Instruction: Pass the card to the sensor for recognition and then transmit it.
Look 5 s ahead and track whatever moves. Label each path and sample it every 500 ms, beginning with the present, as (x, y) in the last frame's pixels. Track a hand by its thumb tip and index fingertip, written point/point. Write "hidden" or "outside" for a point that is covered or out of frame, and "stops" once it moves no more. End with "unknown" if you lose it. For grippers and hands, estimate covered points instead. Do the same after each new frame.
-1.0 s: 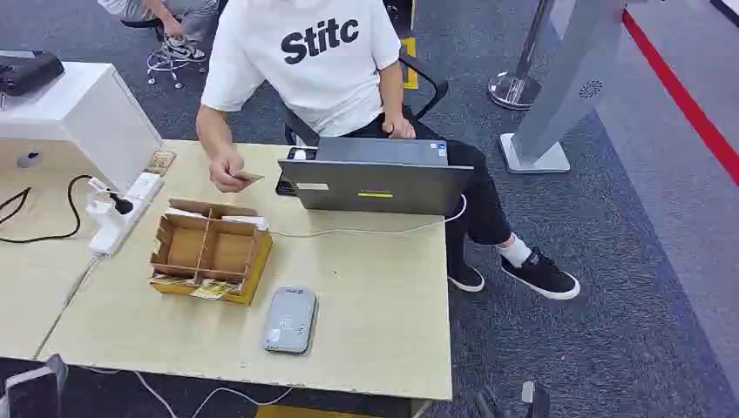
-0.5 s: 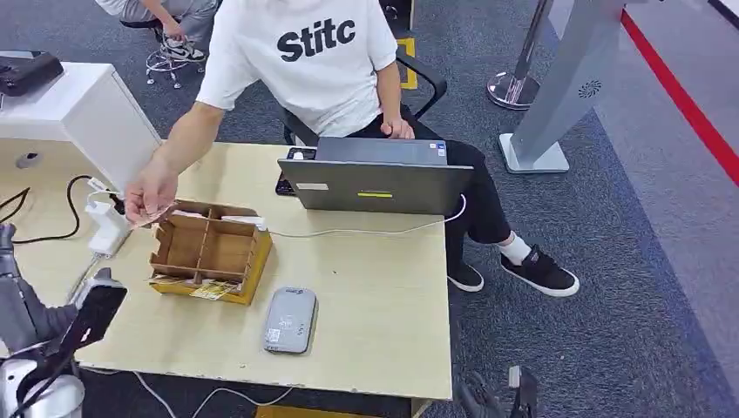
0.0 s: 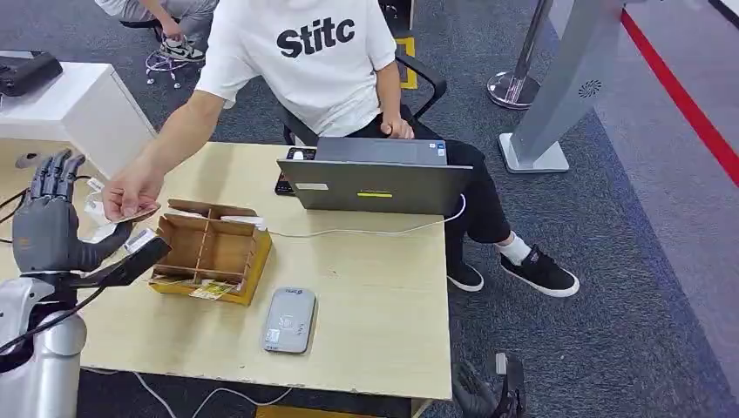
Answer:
small printed card: (136, 215) (201, 240) (267, 264) (320, 291) hidden (299, 266) (227, 206) (214, 182) (233, 188) (256, 199) (276, 207)
left robot hand: (128, 224)/(80, 156) (195, 248)/(166, 198) (263, 272)/(253, 239) (319, 298)/(324, 278) (313, 305)/(318, 285) (294, 274)/(297, 257) (225, 216)/(220, 202) (219, 225)/(203, 171) (217, 257)/(208, 195) (213, 292)/(214, 231) (208, 321)/(216, 261)
right robot hand: (465, 363)/(455, 379) (468, 359)/(455, 374) (471, 356)/(454, 370) (472, 352)/(454, 365) (477, 353)/(458, 368) (477, 354)/(458, 368) (469, 355)/(454, 372) (468, 355)/(454, 372) (469, 356)/(454, 373) stops
human hand on the left: (131, 212)/(115, 219) (152, 208)/(139, 217) (173, 203)/(163, 214) (191, 199)/(184, 211) (193, 200)/(184, 211) (195, 196)/(183, 206) (204, 184)/(213, 193) (210, 174)/(207, 188) (225, 182)/(218, 194) (242, 194)/(236, 202) (249, 199)/(238, 203)

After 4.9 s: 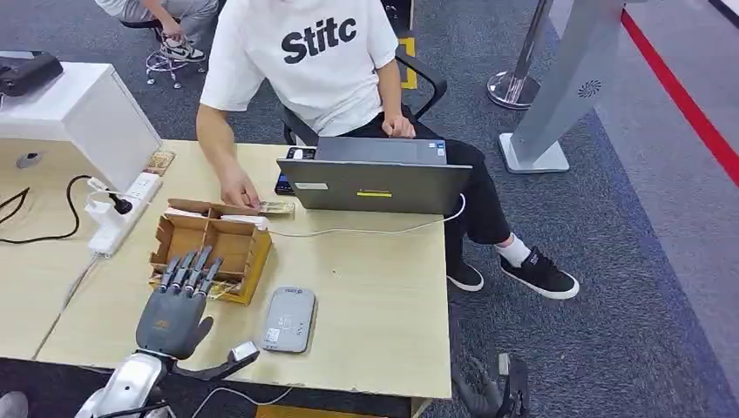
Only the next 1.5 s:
left robot hand: (210, 320)/(219, 260) (199, 324)/(203, 267) (196, 313)/(198, 254) (208, 312)/(212, 252)
human hand on the left: (256, 203)/(249, 209) (219, 181)/(192, 177) (223, 195)/(195, 202) (231, 196)/(205, 200)

